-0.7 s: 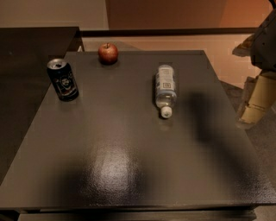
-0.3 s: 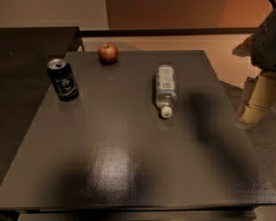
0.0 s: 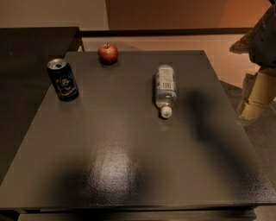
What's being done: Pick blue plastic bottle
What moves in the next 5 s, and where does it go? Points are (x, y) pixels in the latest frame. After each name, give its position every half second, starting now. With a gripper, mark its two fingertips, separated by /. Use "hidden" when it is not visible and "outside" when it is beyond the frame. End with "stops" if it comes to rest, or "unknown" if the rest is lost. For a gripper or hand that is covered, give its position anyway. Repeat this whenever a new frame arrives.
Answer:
clear plastic bottle with blue label: (166, 90) (166, 90) (166, 90) (166, 90) (166, 90) (166, 90) (166, 90) (166, 90) (167, 91) (166, 88) (165, 79)
robot gripper: (230, 50)/(241, 124) (216, 44)/(238, 113) (198, 42)/(233, 105) (179, 45)/(226, 100) (163, 53)/(217, 96) (154, 60)/(210, 96) (146, 67)/(202, 95) (150, 78)/(191, 98) (153, 88)/(181, 101) (154, 86)/(178, 97) (155, 75)/(177, 89)

